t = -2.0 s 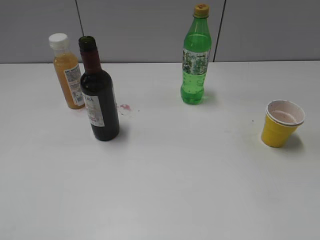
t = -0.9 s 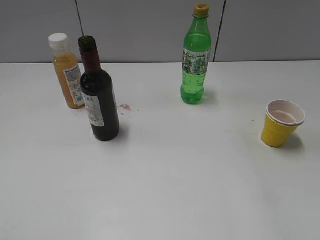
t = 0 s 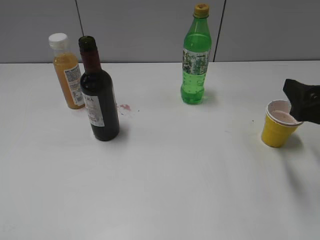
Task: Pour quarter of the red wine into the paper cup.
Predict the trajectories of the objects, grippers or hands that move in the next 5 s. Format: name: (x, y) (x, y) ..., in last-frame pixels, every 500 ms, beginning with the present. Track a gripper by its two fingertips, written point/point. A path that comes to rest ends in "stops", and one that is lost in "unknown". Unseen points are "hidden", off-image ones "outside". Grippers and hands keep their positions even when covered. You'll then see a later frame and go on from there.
yellow paper cup: (281, 124) (281, 124) (281, 124) (281, 124) (281, 124) (281, 124) (282, 121) (239, 103) (199, 122) (174, 131) (166, 133)
robot's right gripper: (287, 84)/outside (287, 120)/outside (270, 138)/(304, 137) (268, 144)/(301, 146) (261, 143)/(292, 146) (256, 138)/(285, 140) (261, 137)/(281, 139) (220, 120)/(237, 112) (174, 145)/(182, 130) (153, 162)/(157, 145) (146, 163)/(149, 145)

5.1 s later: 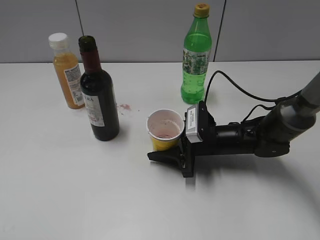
robot's right gripper: (146, 164)/(149, 145) (155, 165)/(161, 141) (198, 147)/(211, 128) (285, 87)/(312, 92) (266, 98)/(293, 102) (319, 66)/outside outside outside stops

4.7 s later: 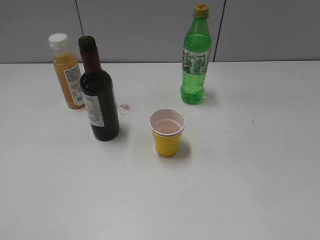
robot's left gripper: outside outside outside outside outside outside/(3, 91) (42, 88)/(73, 104) (65, 104)/(91, 119) (72, 109)/(98, 123) (87, 96)/(112, 109) (100, 92)/(123, 103)

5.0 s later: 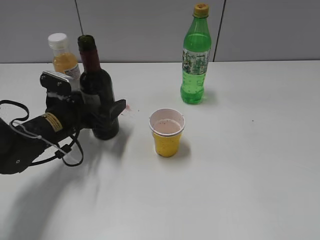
red wine bottle: (98, 94) (99, 91) (99, 88) (99, 86) (102, 93) (103, 99) (99, 101) (95, 103) (93, 104) (95, 106) (97, 108)
robot's left gripper: (100, 92)/(123, 103) (107, 93)/(124, 102) (106, 91)/(124, 99) (99, 86)/(121, 95) (93, 96)/(116, 110) (86, 95)/(106, 113) (84, 93)/(99, 115) (80, 91)/(93, 113) (79, 89)/(90, 112) (84, 84)/(93, 107) (87, 88)/(91, 111)

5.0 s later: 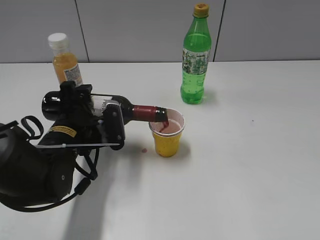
red wine bottle: (97, 109) (97, 109) (101, 101) (107, 96) (109, 85) (107, 71) (113, 72) (117, 75) (116, 77) stops
robot's left gripper: (88, 88)/(91, 111) (88, 88)/(90, 111) (89, 82)/(95, 105) (92, 83)/(110, 103) (113, 88)/(135, 100) (115, 78)/(133, 88) (124, 70)/(140, 81) (127, 79)/(142, 90) (122, 80)/(138, 90) (119, 64)/(140, 76) (109, 6)/(134, 22)

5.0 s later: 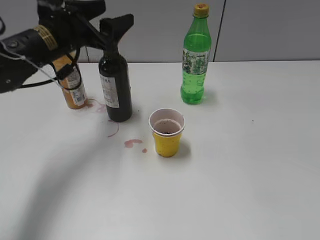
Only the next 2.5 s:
robot's left gripper: (107, 1)/(132, 17) outside outside outside stops

